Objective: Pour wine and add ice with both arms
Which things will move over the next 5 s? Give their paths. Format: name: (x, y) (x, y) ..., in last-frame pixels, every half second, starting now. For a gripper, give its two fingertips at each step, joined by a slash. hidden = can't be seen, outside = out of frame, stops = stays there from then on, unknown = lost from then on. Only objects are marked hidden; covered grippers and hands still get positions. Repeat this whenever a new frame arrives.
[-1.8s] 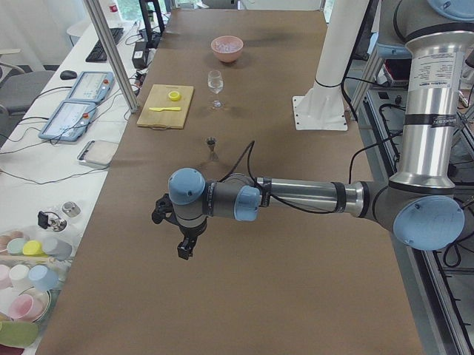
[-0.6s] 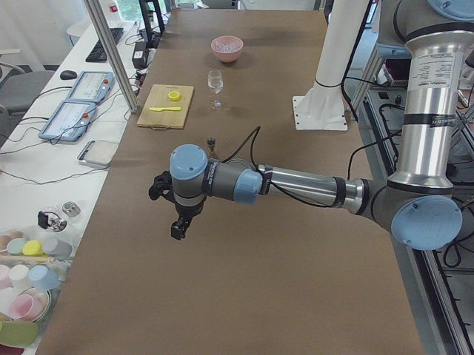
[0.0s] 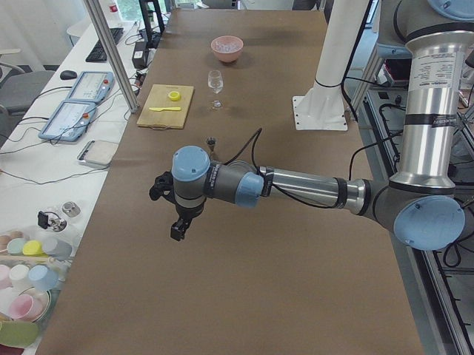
robot's left gripper: (181, 237)/(196, 215) (167, 232)/(186, 212) (160, 205)/(179, 187) (176, 162)/(188, 143) (196, 139)/(201, 121) (205, 134)/(208, 119) (205, 136)/(206, 121) (205, 143)/(203, 128) (205, 147)/(203, 132) (205, 148)/(203, 133) (208, 151)/(206, 137)

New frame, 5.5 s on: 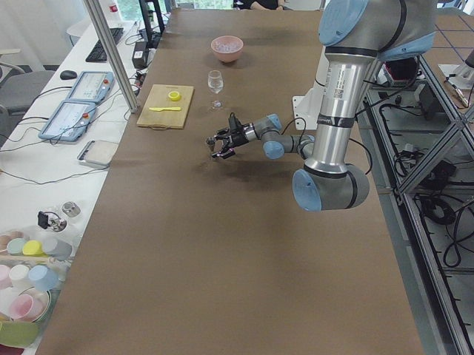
steel jigger: (212, 149) (212, 149) (212, 149) (212, 150) (212, 147) (212, 141) (215, 133) (220, 124) (223, 113) (225, 103) (227, 92)
robot's left gripper: (212, 156)/(210, 142) (211, 157)/(209, 143) (211, 157)/(209, 144) (209, 158)/(208, 148) (208, 156)/(208, 152) (208, 149)/(208, 145) (210, 136)/(210, 133) (220, 124)/(222, 122) (229, 111)/(232, 108) (229, 102)/(233, 101) (225, 94)/(228, 93)

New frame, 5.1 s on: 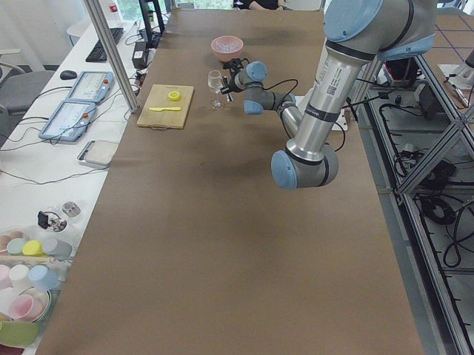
steel jigger: (227, 89) (225, 81) (225, 80) stops
robot's left gripper: (224, 93)/(227, 92) (223, 85)/(226, 84) (223, 85)/(226, 84) (223, 85)/(226, 84) (222, 85)/(225, 84) (221, 85)/(224, 84) (221, 84)/(224, 84) (221, 88)/(224, 87) (220, 87)/(223, 87) stops

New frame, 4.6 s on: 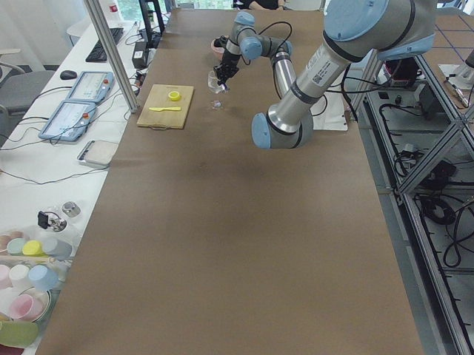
steel jigger: (222, 79) (222, 78) (220, 77) (218, 77) (216, 76) (217, 76) (219, 76) (219, 75) (217, 73) (214, 73) (210, 84)
robot's left gripper: (219, 85)/(222, 85) (218, 84)/(221, 84) (216, 83)/(219, 83) (214, 83)/(217, 84) (213, 81)/(216, 82) (215, 79)/(218, 80) (216, 78)/(220, 80) (217, 78)/(221, 79) (217, 76)/(220, 77) (211, 76)/(215, 77) (203, 85)/(206, 85)

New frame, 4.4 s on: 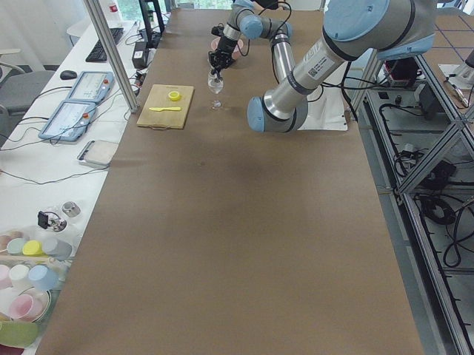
steel jigger: (215, 72) (210, 82) (206, 93) (203, 104) (201, 117) (198, 133) (195, 149) (193, 160) (193, 162) (193, 164) (193, 166)
robot's left gripper: (213, 75)/(216, 76) (204, 83)/(208, 83) (200, 95)/(203, 94) (202, 111)/(206, 109) (198, 123)/(201, 121) (191, 142)/(194, 139) (188, 157)/(191, 154) (188, 163)/(191, 159) (189, 163)/(191, 160) (189, 165)/(193, 160) (188, 167)/(195, 158)

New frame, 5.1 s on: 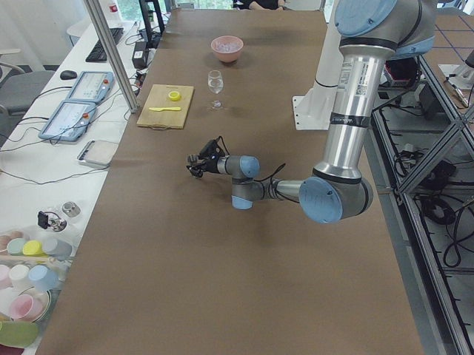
robot's left gripper: (188, 167)/(196, 158) (190, 166)/(201, 154) (184, 167)/(197, 154) (180, 161)/(194, 149) (175, 155)/(189, 142) (165, 150)/(180, 133) (155, 190)/(175, 174) (179, 245)/(194, 223) (210, 259)/(219, 233) (214, 260)/(222, 234) (214, 261)/(222, 236)
robot's right gripper: (236, 7)/outside (236, 7)/outside (236, 7)/outside (235, 6)/outside (235, 6)/outside (235, 7)/outside (236, 7)/outside (236, 7)/outside (234, 5)/outside (226, 6)/outside (225, 29)/(225, 21)

